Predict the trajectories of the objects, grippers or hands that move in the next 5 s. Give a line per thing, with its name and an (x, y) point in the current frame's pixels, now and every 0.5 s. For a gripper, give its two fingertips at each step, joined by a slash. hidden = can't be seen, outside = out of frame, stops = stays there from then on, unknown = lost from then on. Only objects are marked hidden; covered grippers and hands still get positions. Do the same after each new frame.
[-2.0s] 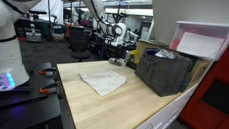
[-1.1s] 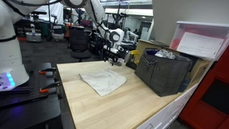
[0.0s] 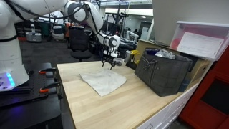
light grey cloth: (103, 81) (103, 81) (103, 81) (103, 80) (104, 80) (103, 80) (101, 81) (99, 81) (95, 81) stops
gripper: (110, 69)/(103, 67) (112, 70)/(105, 69) (111, 70)/(108, 69) (110, 68)/(110, 68) (112, 64)/(111, 64) (106, 64)/(105, 64) (99, 69)/(99, 69) (91, 69)/(91, 68) (81, 67)/(81, 66) (87, 64)/(85, 62) (101, 64)/(96, 62)

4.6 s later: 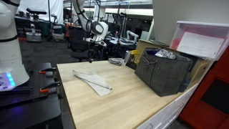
gripper: (90, 63)/(87, 61) (103, 66)/(97, 64) (105, 74)/(99, 71) (104, 76)/(98, 73) (105, 79)/(98, 76) (103, 79)/(100, 78) (104, 73)/(103, 73) (106, 67)/(106, 67) (104, 69)/(103, 69) (101, 72)/(101, 72) (100, 73)/(100, 73)

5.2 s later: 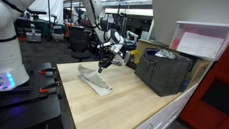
light grey cloth: (94, 80) (94, 81) (92, 83) stops
gripper: (99, 73)/(99, 73) (95, 74)/(95, 74) (96, 72)/(93, 72) (105, 68)/(100, 67) (106, 74)/(100, 71) (106, 78)/(100, 75) (106, 80)/(101, 76) (105, 79)/(103, 77) (104, 78)/(103, 77) (105, 80)/(101, 77) (102, 79)/(101, 78)

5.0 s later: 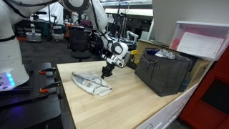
gripper: (102, 79)/(101, 78) (100, 77)/(100, 77) (104, 69)/(104, 69) (96, 70)/(96, 69) (88, 70)/(88, 70) (91, 63)/(90, 63) (102, 56)/(96, 59) (103, 59)/(96, 59) (99, 67)/(92, 64) (97, 69)/(91, 66) (86, 67)/(79, 63)

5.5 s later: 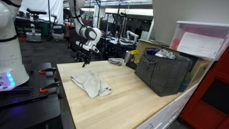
light grey cloth: (91, 84) (91, 84) (91, 84) (91, 84) (91, 84) (91, 84) (91, 84) (90, 82) (89, 76) (92, 75) (92, 76)
gripper: (83, 67)/(76, 63) (91, 66)/(85, 63) (97, 69)/(92, 66) (92, 67)/(87, 63) (89, 72)/(85, 68) (85, 75)/(81, 71) (85, 78)/(82, 75) (85, 74)/(84, 74) (88, 65)/(88, 65) (94, 65)/(94, 65) (93, 71)/(93, 70)

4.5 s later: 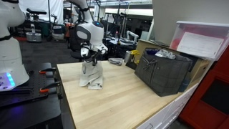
light grey cloth: (92, 75) (91, 76) (90, 80) (89, 84) (89, 84) (89, 84) (89, 84) (89, 84) (89, 83) (92, 82) (97, 79)
gripper: (94, 66)/(94, 65) (93, 72)/(93, 71) (86, 81)/(87, 80) (86, 82)/(89, 76) (88, 77)/(90, 70) (89, 79)/(90, 73) (93, 79)/(93, 73) (92, 81)/(93, 78) (92, 81)/(92, 81) (95, 79)/(95, 79) (103, 73)/(102, 73)

